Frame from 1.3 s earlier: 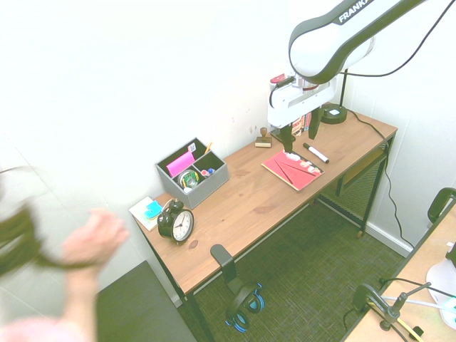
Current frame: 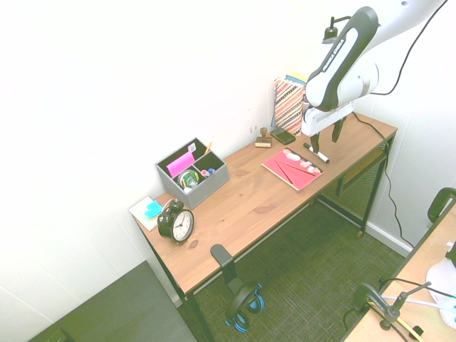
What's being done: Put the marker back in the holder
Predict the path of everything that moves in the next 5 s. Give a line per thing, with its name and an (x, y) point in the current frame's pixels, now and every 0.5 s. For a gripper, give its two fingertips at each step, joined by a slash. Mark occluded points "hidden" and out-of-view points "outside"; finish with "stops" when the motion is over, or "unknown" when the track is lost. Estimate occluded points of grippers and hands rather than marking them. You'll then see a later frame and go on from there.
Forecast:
white marker with black cap: (316, 152) (316, 152) (316, 152) (317, 152) (303, 151) (263, 148) (223, 146) (212, 156) (211, 163) (211, 163) (207, 170)
robot gripper: (316, 153)/(335, 142) (315, 156)/(332, 148) (316, 159)/(328, 152) (319, 158)/(326, 154) (304, 156)/(309, 154) (262, 151)/(268, 151) (221, 147)/(227, 149) (209, 157)/(215, 159) (208, 163)/(214, 165) (207, 162)/(215, 166) (206, 159)/(221, 164)

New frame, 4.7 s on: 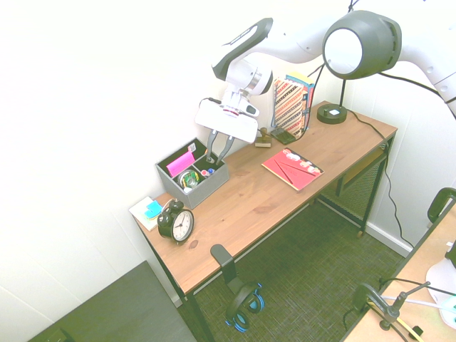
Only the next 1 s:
white marker with black cap: (211, 162) (205, 172) (205, 172)
robot gripper: (207, 162)/(217, 165) (207, 156)/(225, 163) (229, 140)/(258, 143)

